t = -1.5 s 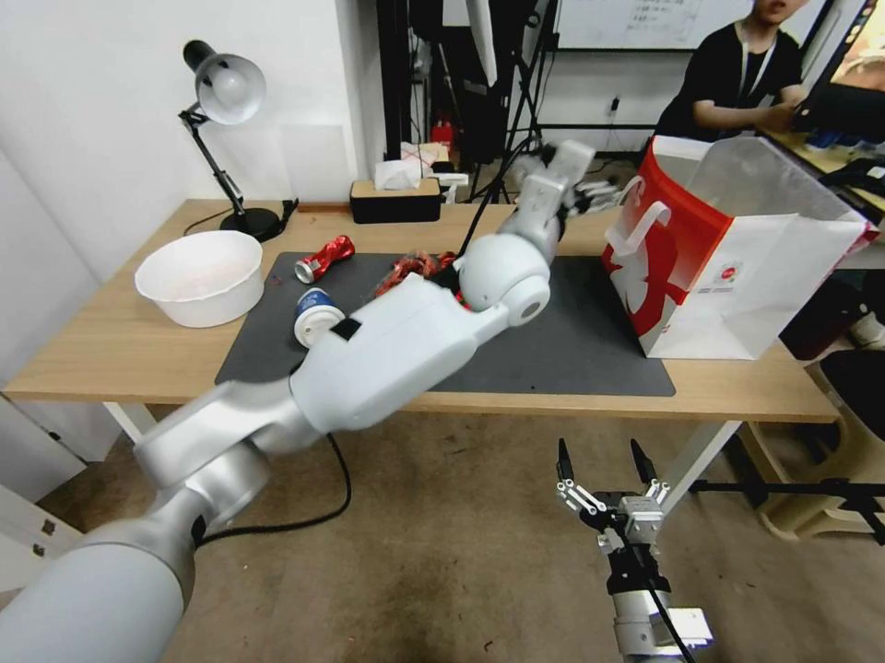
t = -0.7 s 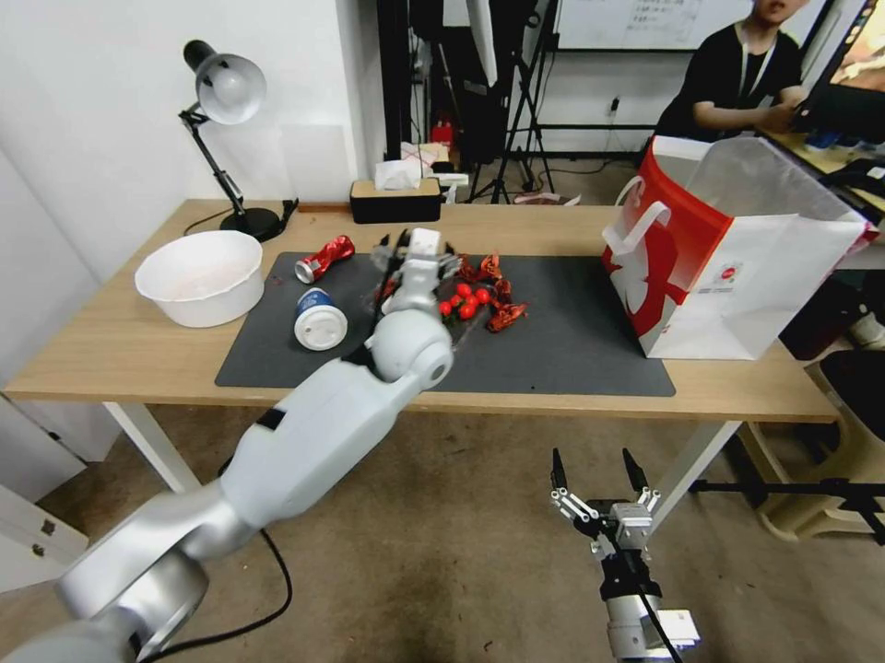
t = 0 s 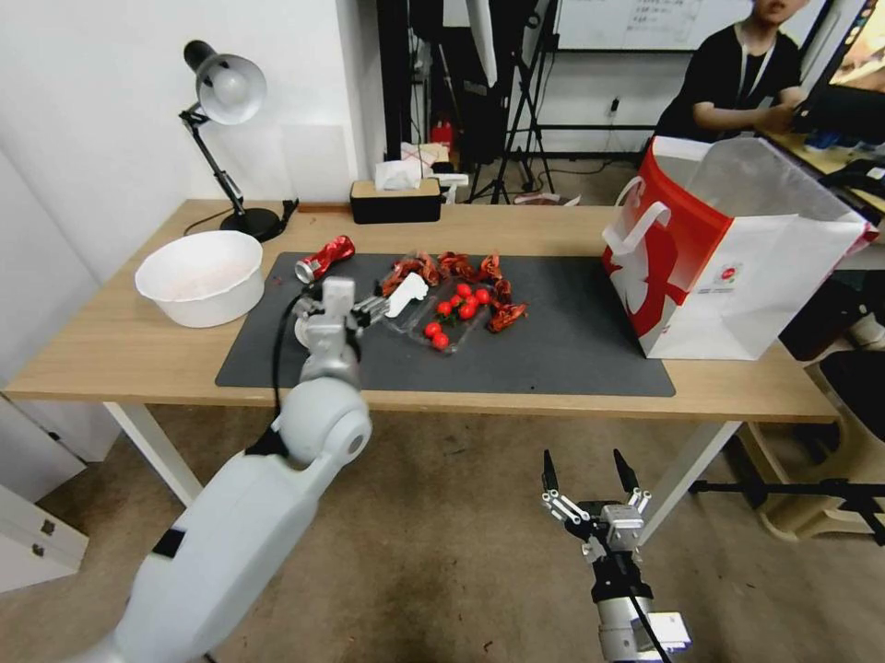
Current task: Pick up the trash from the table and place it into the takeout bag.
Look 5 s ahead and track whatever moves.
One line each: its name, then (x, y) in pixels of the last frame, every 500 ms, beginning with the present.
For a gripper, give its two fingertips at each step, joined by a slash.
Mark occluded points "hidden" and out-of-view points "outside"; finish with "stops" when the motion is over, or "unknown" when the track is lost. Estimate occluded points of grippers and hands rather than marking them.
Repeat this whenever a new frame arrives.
blue and white paper cup: (318, 319) (318, 319) (318, 319) (318, 319) (318, 319) (318, 319) (315, 316) (311, 312) (336, 278) (428, 267) (513, 231)
robot's left gripper: (312, 285)/(373, 284) (274, 336)/(339, 331) (278, 378)/(345, 370) (288, 374)/(353, 367) (296, 326)/(358, 327) (293, 298)/(349, 293) (290, 316)/(343, 309) (297, 324)/(339, 317) (343, 276)/(375, 280) (439, 253)/(462, 279) (514, 259)/(531, 293)

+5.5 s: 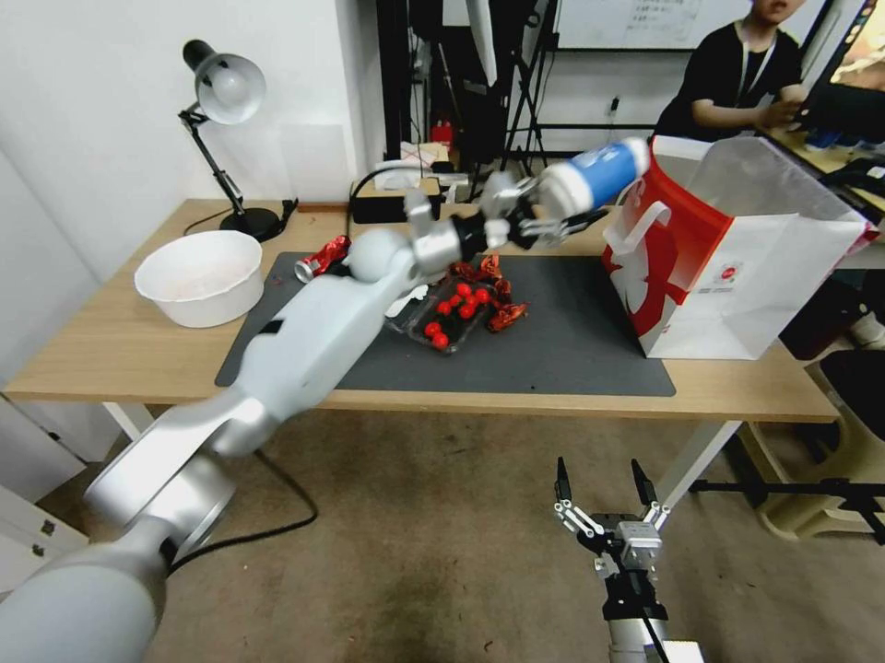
blue and white paper cup: (595, 178) (688, 164) (713, 166) (712, 166) (720, 155) hidden hidden hidden hidden hidden hidden
robot's left gripper: (591, 177)/(610, 209) (686, 165)/(707, 200) (698, 164)/(712, 203) (702, 158)/(708, 202) (710, 133)/(720, 198) (710, 113)/(728, 184) (690, 109)/(721, 175) (585, 130)/(631, 175) (435, 183)/(488, 209) (315, 252)/(375, 258) (269, 321)/(332, 321)
robot's right gripper: (631, 462)/(561, 460) (628, 464)/(557, 462) (630, 464)/(559, 462) (629, 466)/(558, 463) (629, 465)/(558, 462) (627, 466)/(557, 463) (626, 465)/(555, 462) (623, 463)/(553, 461) (619, 467)/(550, 466) (612, 465)/(543, 465) (608, 464)/(538, 464)

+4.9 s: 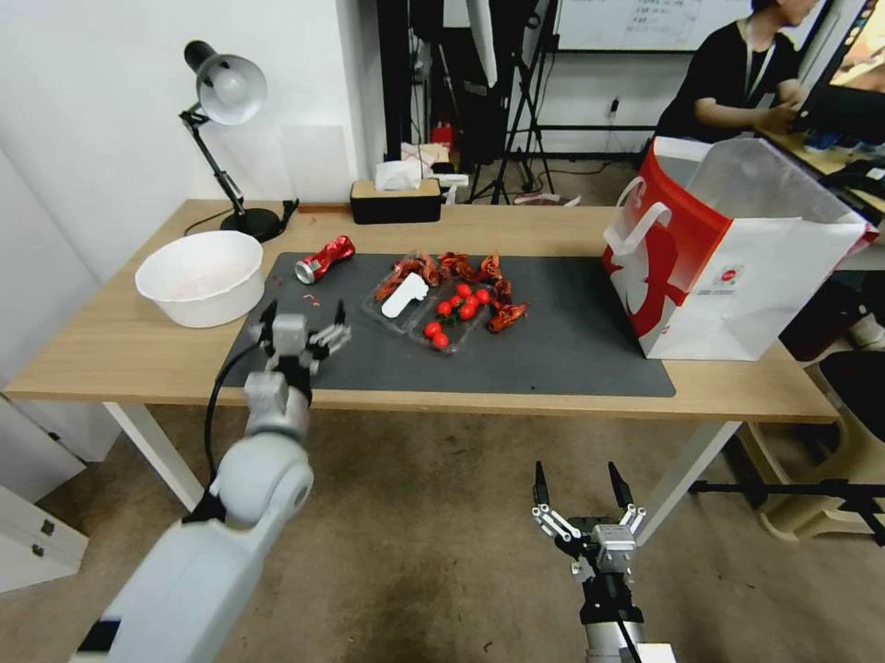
robot's left gripper: (274, 311)/(337, 311) (265, 363)/(329, 361) (257, 382)/(321, 378) (254, 381)/(318, 377) (243, 377)/(309, 372) (259, 310)/(322, 307) (288, 241)/(347, 245) (313, 229)/(367, 239) (328, 218)/(379, 232) (316, 228)/(361, 247) (302, 251)/(342, 266)
robot's right gripper: (608, 464)/(538, 465) (608, 463)/(539, 463) (612, 459)/(542, 458) (632, 451)/(560, 451) (632, 450)/(560, 450) (633, 454)/(561, 453) (631, 458)/(559, 457) (633, 461)/(561, 459) (636, 462)/(564, 461) stops

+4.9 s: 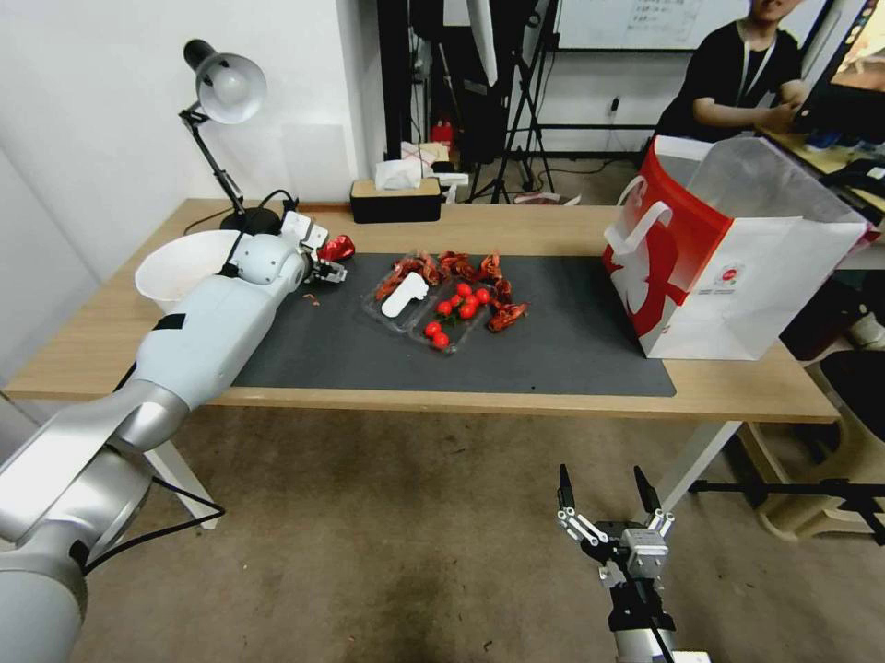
crushed red soda can: (325, 258) (350, 239) (375, 219) (418, 199) (503, 162) (633, 126) (710, 121) (741, 125) (736, 144) (724, 167) (736, 158)
robot's left gripper: (303, 246)/(347, 263) (311, 261)/(334, 269) (346, 240)/(361, 242) (428, 202)/(439, 210) (514, 165)/(523, 176) (653, 132)/(665, 145) (714, 130)/(730, 143) (728, 135)/(746, 149) (730, 159)/(745, 176) (702, 177)/(712, 198) (715, 155)/(716, 181)
robot's right gripper: (634, 468)/(563, 466) (633, 469)/(563, 468) (633, 470)/(562, 469) (631, 470)/(560, 469) (636, 478)/(564, 476) (641, 478)/(568, 475) (645, 487)/(571, 483) (639, 491)/(565, 487) stops

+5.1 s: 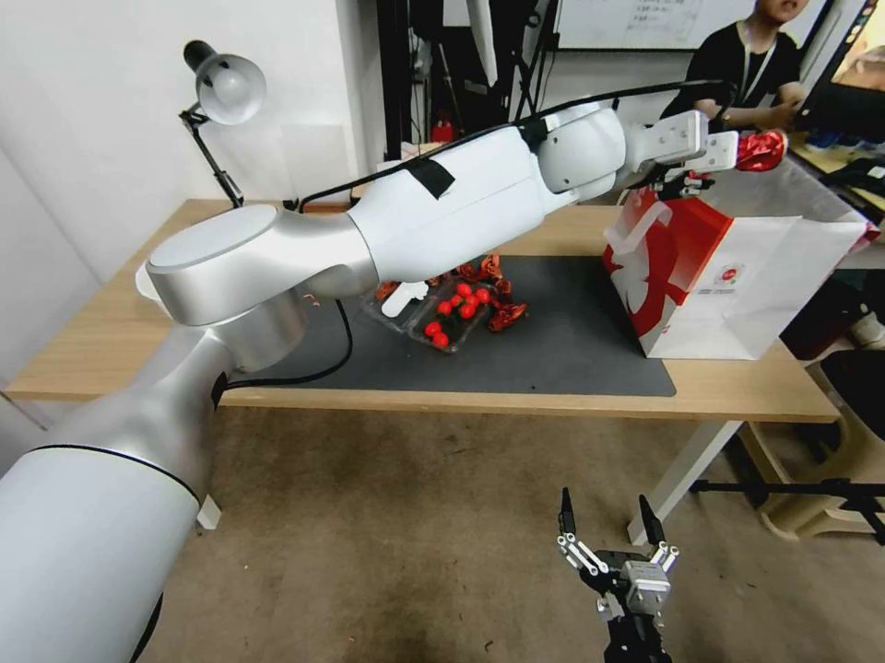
robot's left gripper: (715, 151)/(714, 177) (709, 136)/(703, 168) (716, 107)/(698, 182) (684, 107)/(694, 181) (587, 130)/(644, 162) (475, 149)/(533, 156) (355, 186)/(415, 191) (284, 247)/(347, 247) (256, 314)/(320, 310) (250, 376)/(316, 373) (254, 413)/(321, 412)
robot's right gripper: (639, 497)/(566, 491) (639, 496)/(566, 489) (636, 495)/(563, 489) (635, 493)/(563, 488) (629, 489)/(558, 485) (626, 489)/(555, 486) (623, 489)/(552, 487) (615, 489)/(545, 488) (616, 486)/(545, 486) (620, 476)/(549, 477) (625, 444)/(555, 446)

